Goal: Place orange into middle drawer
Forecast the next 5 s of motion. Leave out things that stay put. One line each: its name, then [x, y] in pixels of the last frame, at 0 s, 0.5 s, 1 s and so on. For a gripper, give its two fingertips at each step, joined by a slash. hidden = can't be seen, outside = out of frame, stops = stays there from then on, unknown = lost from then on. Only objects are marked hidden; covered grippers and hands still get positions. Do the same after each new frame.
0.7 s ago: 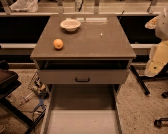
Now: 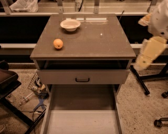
orange: [58, 44] [58, 44] [58, 44] [58, 44] [58, 44] [58, 44] [58, 44] [57, 43] [57, 42] [58, 39] [68, 41]
robot gripper with yellow fingers: [137, 68]/[139, 23] [111, 53]/[120, 18] [86, 39]/[101, 13] [77, 41]/[93, 16] [68, 43]/[85, 19] [59, 45]/[75, 23] [52, 48]/[66, 28] [51, 47]/[58, 36] [50, 46]/[55, 38] [50, 43]/[56, 35] [60, 44]/[66, 36]

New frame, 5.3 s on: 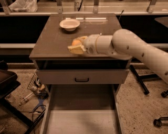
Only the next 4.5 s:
orange: [77, 45] [84, 67] [86, 88] [84, 91] [80, 98] [80, 103] [81, 109] [79, 110] stops
robot gripper with yellow fingers: [69, 48]/[75, 40] [76, 70]/[81, 62] [78, 92]/[83, 83] [77, 94]/[82, 86] [73, 101]/[78, 93] [75, 107]/[78, 99] [76, 113]/[79, 104] [74, 114]/[78, 106] stops

